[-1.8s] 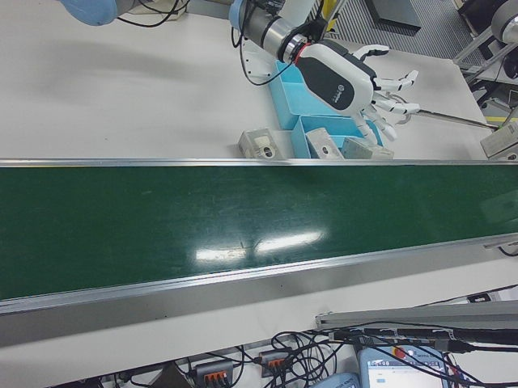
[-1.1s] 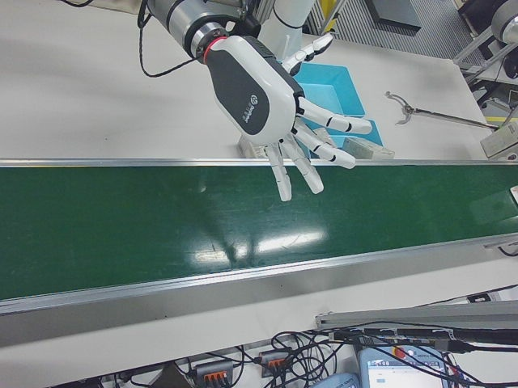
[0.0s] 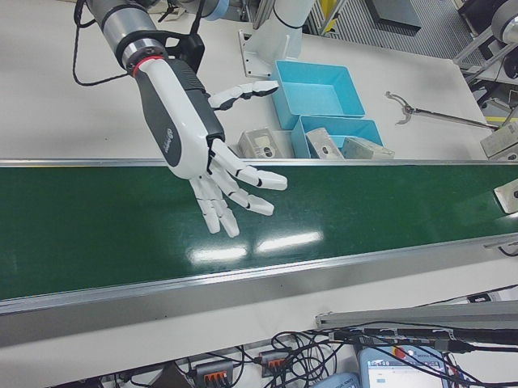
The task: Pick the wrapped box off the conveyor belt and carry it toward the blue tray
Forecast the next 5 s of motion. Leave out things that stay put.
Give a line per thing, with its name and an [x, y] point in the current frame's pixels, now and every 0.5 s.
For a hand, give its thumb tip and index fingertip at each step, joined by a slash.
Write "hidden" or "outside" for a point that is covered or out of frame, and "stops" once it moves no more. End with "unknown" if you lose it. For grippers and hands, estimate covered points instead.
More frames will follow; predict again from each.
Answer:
white wrapped box: [510, 196] [507, 195] [504, 193] [501, 193] [497, 192] [493, 192] [486, 192] [477, 193] [468, 193] [458, 194] [448, 194]
white five-fingered robot hand: [278, 85]/[287, 183] [297, 98]/[312, 187] [317, 111]/[337, 191] [323, 118]/[344, 193] [325, 122]/[345, 196] [327, 127]/[346, 199] [331, 131]/[350, 199] [336, 134]/[355, 198] [338, 136]/[357, 200] [336, 136]/[354, 206] [334, 136]/[352, 211]

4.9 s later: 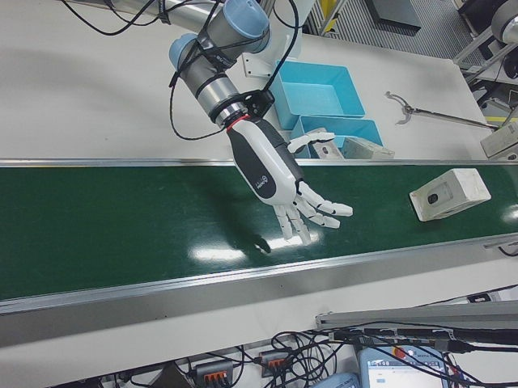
white wrapped box: [450, 194] [440, 195] [431, 195] [421, 195] [410, 196] [397, 197] [384, 197] [374, 198] [362, 198] [347, 199] [335, 194]
white five-fingered robot hand: [334, 136]/[352, 211] [334, 134]/[352, 209] [331, 134]/[347, 213] [324, 136]/[339, 221] [321, 138]/[335, 225] [325, 141]/[342, 220] [328, 144]/[346, 220] [329, 145]/[347, 217] [329, 147]/[348, 215] [329, 152]/[346, 218] [329, 151]/[341, 211]

